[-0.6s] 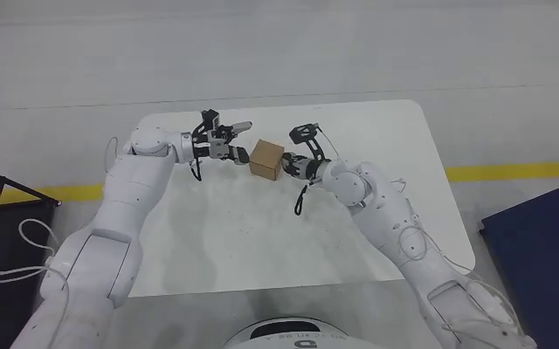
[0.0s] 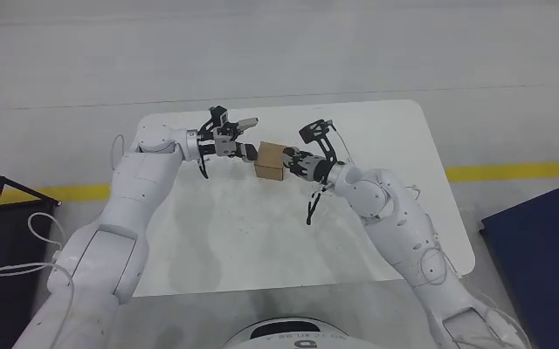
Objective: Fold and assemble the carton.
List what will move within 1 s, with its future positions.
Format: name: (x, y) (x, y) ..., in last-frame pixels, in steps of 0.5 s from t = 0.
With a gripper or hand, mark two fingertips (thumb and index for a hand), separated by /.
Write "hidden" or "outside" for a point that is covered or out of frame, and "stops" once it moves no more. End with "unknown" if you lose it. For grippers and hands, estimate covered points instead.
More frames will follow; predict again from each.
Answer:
robot's left gripper: (256, 155)/(257, 119) (211, 142)/(195, 109) (210, 140)/(192, 108)
robot's right gripper: (280, 155)/(280, 155) (266, 155)/(266, 155) (282, 131)/(282, 131)

